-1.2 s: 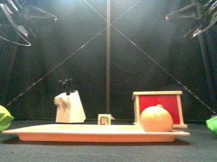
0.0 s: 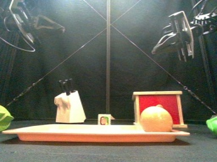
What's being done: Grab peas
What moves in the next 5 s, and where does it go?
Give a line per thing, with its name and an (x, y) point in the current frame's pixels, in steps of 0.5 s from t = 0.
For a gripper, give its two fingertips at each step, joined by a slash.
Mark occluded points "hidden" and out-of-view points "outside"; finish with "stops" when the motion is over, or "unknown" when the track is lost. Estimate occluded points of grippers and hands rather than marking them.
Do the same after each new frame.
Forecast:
left gripper: (64, 29)/(63, 31) (63, 36)/(61, 39) (62, 39)/(61, 41) stops
right gripper: (152, 52)/(153, 53) (166, 62)/(168, 62) (192, 69)/(195, 68) (208, 71)/(212, 71) (205, 78)/(211, 78) (216, 85)/(216, 84) (215, 99)/(216, 99) (215, 113)/(216, 115) (216, 123)/(216, 127) (216, 126)/(216, 131) (216, 126)/(216, 130)

